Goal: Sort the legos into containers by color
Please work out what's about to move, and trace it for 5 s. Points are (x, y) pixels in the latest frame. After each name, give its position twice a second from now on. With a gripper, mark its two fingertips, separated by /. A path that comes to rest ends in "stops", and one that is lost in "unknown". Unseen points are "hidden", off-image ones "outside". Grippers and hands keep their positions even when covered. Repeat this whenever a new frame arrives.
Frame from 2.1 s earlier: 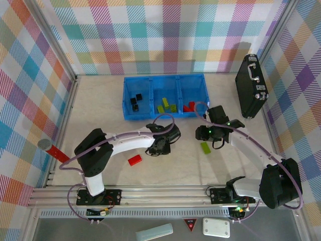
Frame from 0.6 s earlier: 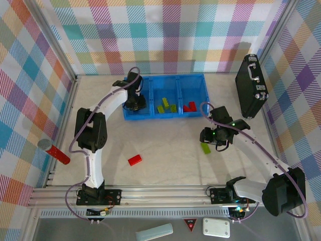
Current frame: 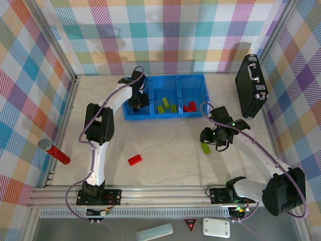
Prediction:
green lego brick: (206, 148) (206, 148) (206, 148) (206, 148) (206, 148) (206, 148) (205, 148) (204, 148) (193, 137) (181, 123) (169, 109)
robot's left gripper: (140, 106)/(145, 105) (138, 109)/(144, 108) (138, 108)/(145, 107) (136, 103)/(142, 102) (128, 108)/(136, 108) (123, 117)/(131, 118) stops
robot's right gripper: (203, 139)/(210, 141) (203, 139)/(210, 141) (203, 139)/(210, 140) (204, 142)/(211, 143) (204, 146)/(212, 147) (200, 143)/(209, 143) (200, 145)/(208, 144) (201, 145)/(207, 144) (192, 135)/(198, 134) (178, 121)/(184, 120) (165, 104)/(171, 104)

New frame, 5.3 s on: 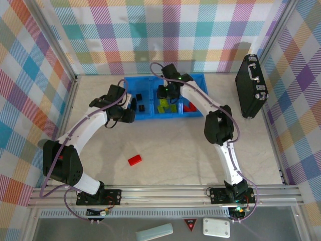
robot's left gripper: (124, 116)/(131, 117) (124, 116)/(131, 117) (124, 116)/(132, 117) (124, 116)/(132, 117) (124, 117)/(131, 118) (115, 115)/(123, 115) (111, 114)/(119, 114) stops
robot's right gripper: (159, 97)/(165, 97) (157, 96)/(162, 95) (156, 96)/(161, 96) (156, 96)/(163, 96) (154, 99)/(161, 98) (149, 121)/(157, 119) (143, 141)/(152, 137) (134, 155)/(147, 149) (129, 160)/(143, 152) (128, 162)/(141, 155) (130, 162)/(140, 156)

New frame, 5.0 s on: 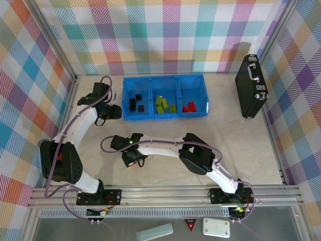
red lego brick: (135, 160) (137, 159) (147, 153) (168, 140) (182, 123) (190, 107) (190, 97) (190, 97) (190, 99) stops
robot's right gripper: (130, 162)/(140, 156) (132, 160)/(142, 154) (146, 153)/(156, 148) (165, 139)/(176, 137) (181, 123)/(193, 123) (188, 103)/(199, 103) (186, 94)/(196, 95) (187, 96)/(196, 97) (186, 98)/(196, 99) (187, 91)/(199, 92) (196, 99)/(210, 99)

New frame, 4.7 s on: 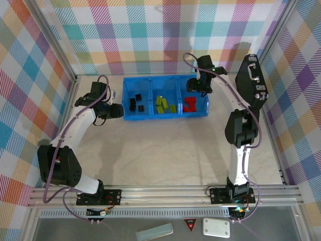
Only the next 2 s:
robot's left gripper: (112, 114)/(120, 113) (107, 117)/(121, 113) (95, 122)/(113, 117) (99, 120)/(117, 118) (104, 120)/(121, 120)
robot's right gripper: (190, 90)/(202, 90) (203, 108)/(219, 108) (214, 127)/(232, 128) (212, 118)/(229, 118) (212, 117)/(228, 116)

